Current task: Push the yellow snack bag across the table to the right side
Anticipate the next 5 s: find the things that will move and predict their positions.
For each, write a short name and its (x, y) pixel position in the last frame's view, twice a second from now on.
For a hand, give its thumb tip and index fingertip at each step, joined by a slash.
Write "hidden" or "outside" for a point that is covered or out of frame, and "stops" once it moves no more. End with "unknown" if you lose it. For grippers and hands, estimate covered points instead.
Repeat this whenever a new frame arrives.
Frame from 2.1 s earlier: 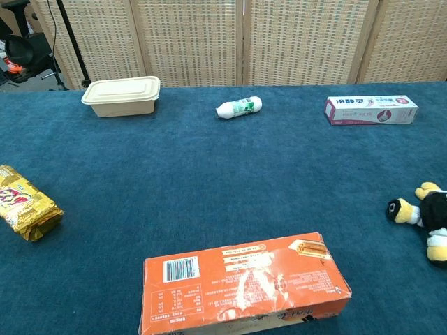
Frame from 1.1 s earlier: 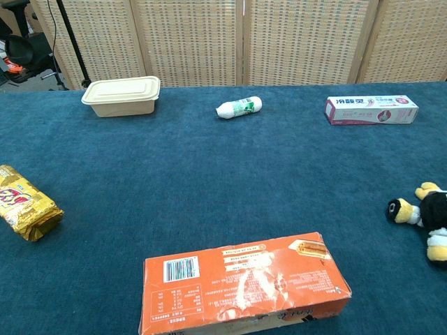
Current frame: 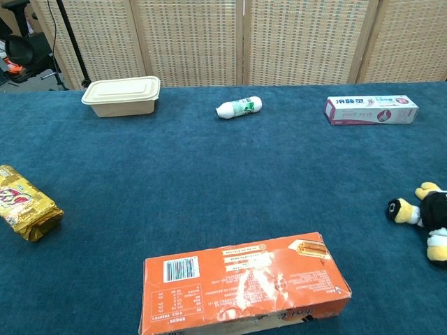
yellow snack bag: (21, 201) (21, 201) (21, 201) (21, 201) (21, 201) (21, 201) (30, 199) (41, 194) (49, 188) (66, 179) (81, 172)
left robot hand: outside outside outside (0, 207)/(15, 156) (0, 213)/(35, 162) (0, 216)/(48, 166) (12, 213)/(64, 164) (24, 206)/(74, 158) (34, 199)/(79, 154) (51, 191)/(92, 146) (67, 183)/(103, 139)

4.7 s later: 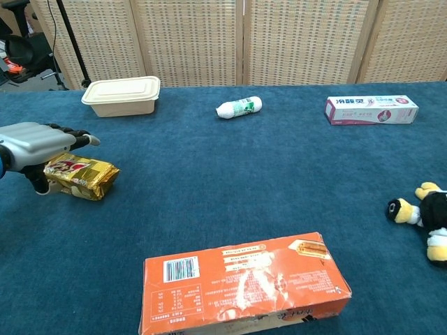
yellow snack bag: (75, 175) (85, 169) (95, 162) (101, 156) stops
left robot hand: (60, 186)/(98, 142) (72, 181)/(106, 137) (83, 173)/(112, 130) (93, 167)/(120, 124) (100, 167)/(127, 122) (90, 165)/(108, 119) (56, 143)/(65, 116) (24, 126)/(29, 115) (12, 122)/(13, 116) (31, 132)/(31, 127) (48, 133)/(46, 128)

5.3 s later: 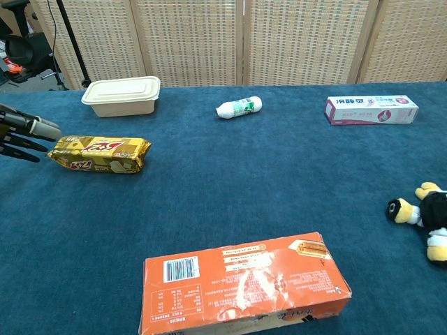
yellow snack bag: (101, 154) (116, 155) (139, 156) (159, 156) (173, 156) (188, 156) (208, 157) (228, 158) (249, 158) (259, 158) (270, 158)
left robot hand: (60, 135)/(58, 128) (81, 141)/(80, 135) (103, 142)/(101, 137) (122, 145)/(119, 140) (136, 143)/(132, 139) (152, 144)/(146, 141) (172, 145)/(166, 141) (192, 146)/(184, 142) (215, 145)/(205, 141) (230, 141)/(220, 138) (243, 145)/(231, 140)

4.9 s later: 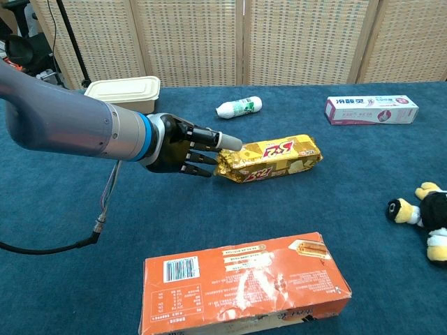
left robot hand: (241, 145)/(230, 142) (249, 147)/(233, 131) (180, 117)/(173, 89) (69, 132)/(82, 74) outside outside outside outside outside outside outside
right robot hand: outside outside outside outside outside outside (436, 167)/(399, 103) (383, 181)/(295, 127) (323, 187)/(241, 146) (301, 181)/(221, 149) (269, 184)/(197, 166)

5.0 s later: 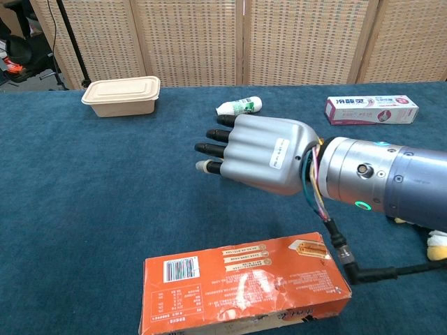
yellow snack bag: (276, 158) (276, 158) (276, 158) (276, 158) (276, 158) (293, 152) (319, 150) (340, 149) (362, 148) (382, 149) (394, 151)
right robot hand: (269, 184)/(197, 166) (264, 181)/(200, 167) (254, 179)/(196, 167) (255, 182)/(200, 172) (265, 175)/(214, 165) (283, 161)/(234, 149) (306, 158)/(258, 145) (325, 156)/(278, 143) (346, 152)/(300, 139) (366, 153)/(321, 139) (378, 152)/(333, 138)

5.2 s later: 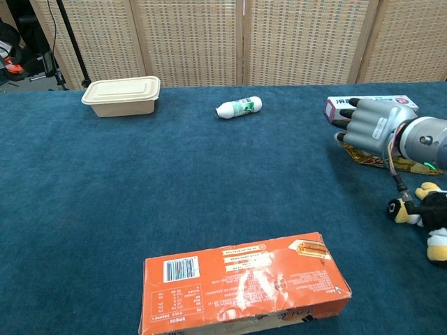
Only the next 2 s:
right robot hand: (381, 151)/(335, 137) (335, 115)/(283, 95) (348, 126)/(281, 73) (413, 149)/(359, 82) outside

